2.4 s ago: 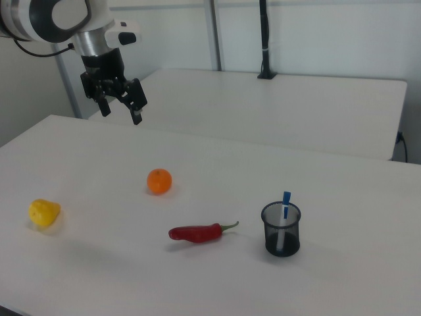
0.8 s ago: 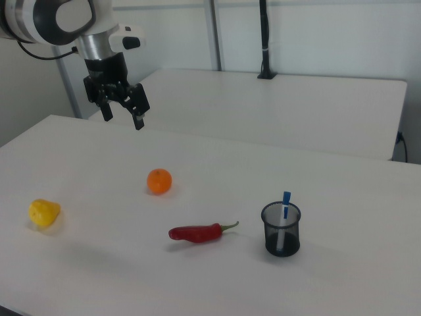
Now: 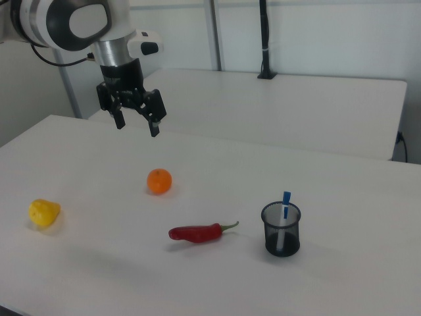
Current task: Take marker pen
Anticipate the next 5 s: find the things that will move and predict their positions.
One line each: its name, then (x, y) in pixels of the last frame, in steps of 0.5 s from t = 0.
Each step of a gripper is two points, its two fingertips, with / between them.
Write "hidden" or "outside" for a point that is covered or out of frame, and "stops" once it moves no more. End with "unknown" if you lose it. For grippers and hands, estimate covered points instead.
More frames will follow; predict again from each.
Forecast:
blue and white marker pen: (284, 223) (284, 223) (284, 223) (284, 223) (284, 223) (284, 223) (284, 223) (284, 220) (285, 208) (277, 184) (236, 172)
gripper: (155, 135)/(124, 128) (166, 137)/(133, 131) (210, 154)/(176, 145) (264, 160)/(232, 149) (303, 174)/(272, 165) (312, 193)/(283, 184) (304, 204)/(281, 197) (295, 201)/(290, 200) (296, 195)/(290, 193) (297, 159)/(291, 157) (252, 132)/(246, 130)

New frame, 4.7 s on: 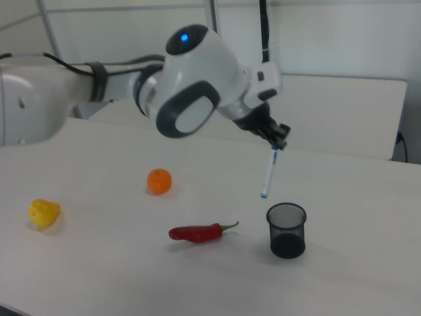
blue and white marker pen: (270, 169) (204, 175) (138, 182) (95, 192) (98, 212) (99, 225) (98, 225) (96, 225) (98, 225) (101, 226) (102, 227)
gripper: (284, 146)/(278, 144) (213, 129)/(208, 127) (145, 145)/(140, 142) (104, 185)/(99, 183) (113, 208)/(108, 206) (119, 210)/(114, 209) (120, 212)/(114, 211) (126, 211)/(108, 206) (122, 187)/(100, 182) (109, 150)/(88, 144) (109, 127)/(85, 116)

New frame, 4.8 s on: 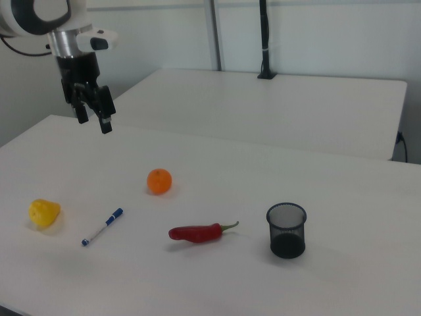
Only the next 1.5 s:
gripper: (107, 132)/(86, 123) (125, 121)/(100, 109) (136, 125)/(108, 117) (131, 127)/(104, 119)

